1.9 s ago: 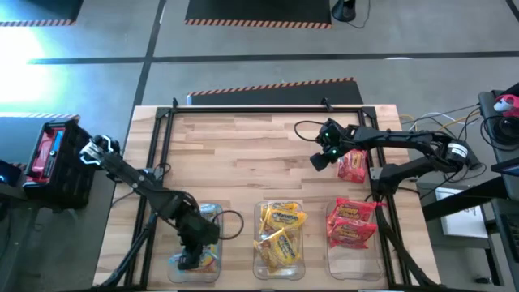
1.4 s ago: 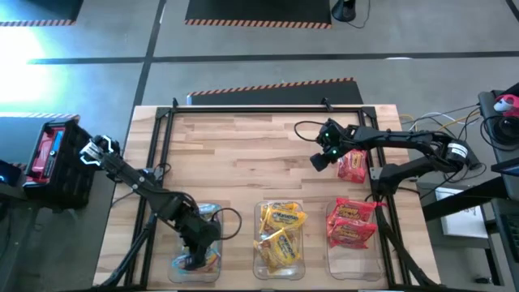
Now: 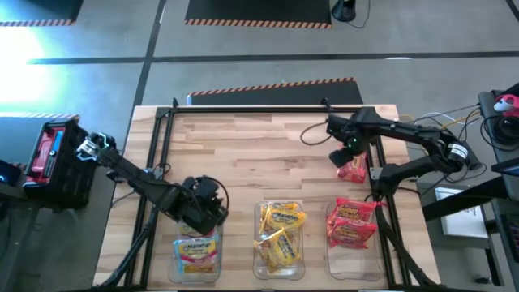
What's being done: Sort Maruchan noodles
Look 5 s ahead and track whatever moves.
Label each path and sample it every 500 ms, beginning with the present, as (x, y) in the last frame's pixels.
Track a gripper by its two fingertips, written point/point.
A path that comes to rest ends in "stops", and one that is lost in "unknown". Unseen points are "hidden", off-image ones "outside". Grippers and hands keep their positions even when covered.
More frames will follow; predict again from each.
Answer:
red noodle packet: (352, 165) (348, 165) (334, 162) (311, 161) (301, 163) (297, 161) (288, 156) stops
robot's left gripper: (218, 195)/(222, 199) (220, 191)/(224, 194) (222, 184)/(226, 187) (245, 170)/(249, 173) (246, 161)/(249, 164) (250, 152)/(253, 155) (254, 154)/(257, 157) (272, 159)/(275, 159) (276, 162)/(280, 161) (268, 167)/(272, 167) (282, 161)/(285, 162)
robot's right gripper: (348, 158)/(353, 155) (350, 169)/(355, 166) (332, 165)/(335, 162) (314, 163)/(317, 160) (301, 164)/(304, 161) (298, 160)/(302, 160) (286, 157)/(289, 154) (286, 155)/(289, 152) (292, 158)/(295, 154) (300, 158)/(303, 154) (301, 151)/(304, 148)

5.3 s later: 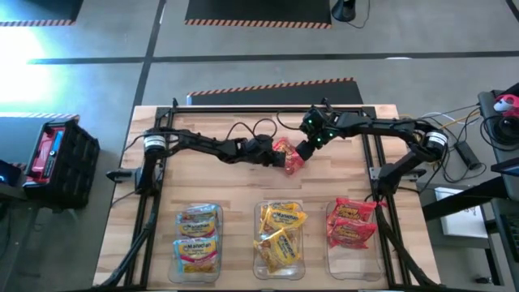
red noodle packet: (286, 157) (283, 154) (283, 149) (286, 144) (289, 142) (289, 139) stops
robot's left gripper: (281, 160)/(284, 160) (274, 161)/(276, 161) (271, 160)/(273, 160) (272, 158)/(274, 159) (287, 151)/(289, 151) (286, 151)/(288, 151) (285, 149)/(287, 149) (288, 144)/(290, 144) (286, 142)/(288, 142) (279, 150)/(281, 150) (275, 152)/(277, 153)
robot's right gripper: (300, 150)/(303, 147) (298, 155)/(302, 151) (292, 146)/(297, 141) (286, 149)/(291, 145) (287, 147)/(292, 143) (296, 143)/(302, 137) (301, 135)/(307, 129) (296, 139)/(302, 134) (291, 148)/(295, 143) (292, 144)/(296, 140) (293, 138)/(297, 133)

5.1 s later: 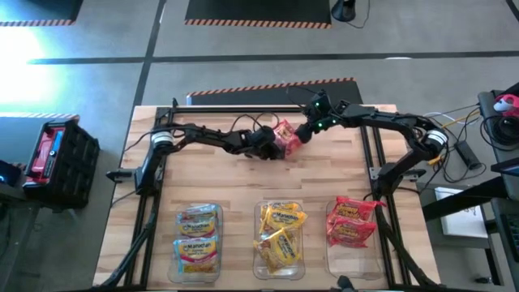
red noodle packet: (285, 139) (285, 138) (286, 139) (285, 140) (285, 141) (285, 154) stops
robot's left gripper: (277, 155)/(279, 155) (283, 140)/(285, 140) (277, 133)/(279, 133) (274, 140)/(276, 141) (274, 146)/(276, 146) (273, 152)/(275, 154) (278, 153)/(280, 154) (274, 155)/(276, 157) stops
robot's right gripper: (294, 134)/(299, 129) (296, 138)/(302, 133) (297, 154)/(302, 148) (288, 136)/(293, 129) (285, 141)/(290, 134) (287, 158)/(290, 151) (292, 153)/(295, 147) (299, 161)/(305, 158) (294, 158)/(299, 157) (292, 150)/(298, 149) (288, 151)/(294, 151)

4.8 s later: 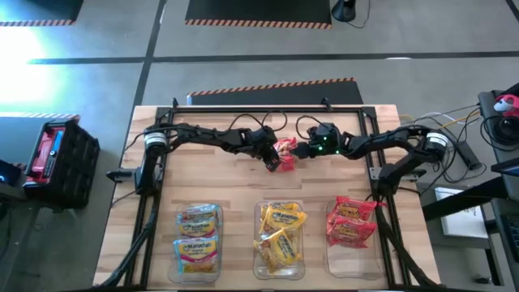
red noodle packet: (283, 155) (283, 155) (282, 156) (282, 157) (285, 161) (314, 164) (331, 193) (346, 232) (356, 255) stops
robot's left gripper: (271, 156)/(273, 158) (271, 156)/(273, 158) (271, 156)/(272, 158) (270, 155)/(271, 157) (261, 151)/(263, 153) (259, 151)/(262, 152) (261, 155)/(263, 156) (264, 171)/(266, 173) (266, 168)/(268, 169) (251, 157)/(253, 159) (220, 165)/(221, 168)
robot's right gripper: (289, 150)/(294, 150) (285, 151)/(290, 151) (281, 153)/(285, 153) (281, 155)/(284, 155) (286, 159)/(288, 158) (313, 163)/(313, 160) (332, 191)/(332, 187) (353, 234)/(353, 229) (365, 245)/(365, 239) (349, 212)/(348, 205) (345, 203)/(344, 197)

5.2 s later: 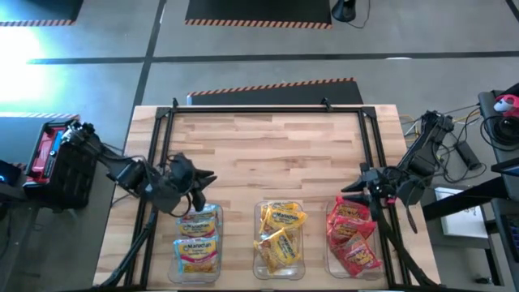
robot's left gripper: (215, 172)/(217, 175) (215, 179)/(217, 181) (208, 167)/(209, 169) (206, 163)/(207, 164) (207, 168)/(209, 170) (205, 169)/(207, 170) (207, 172)/(208, 173) (209, 176)/(209, 178) (204, 161)/(205, 164) (194, 139)/(196, 141) (188, 132)/(190, 133)
robot's right gripper: (342, 198)/(341, 193) (342, 191)/(341, 186) (339, 184)/(339, 180) (340, 171)/(341, 168) stops

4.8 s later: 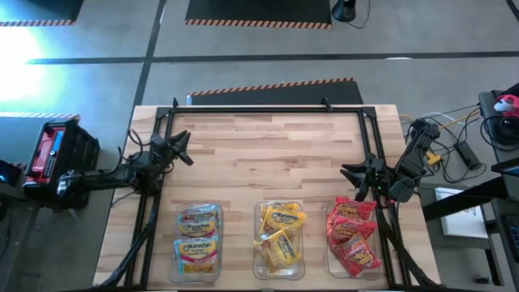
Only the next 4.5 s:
robot's right gripper: (339, 171)/(341, 167) (339, 171)/(341, 167) (339, 171)/(341, 167) (339, 171)/(341, 167) (339, 167)/(342, 162) (347, 143)/(351, 140) (368, 127)/(373, 126) stops

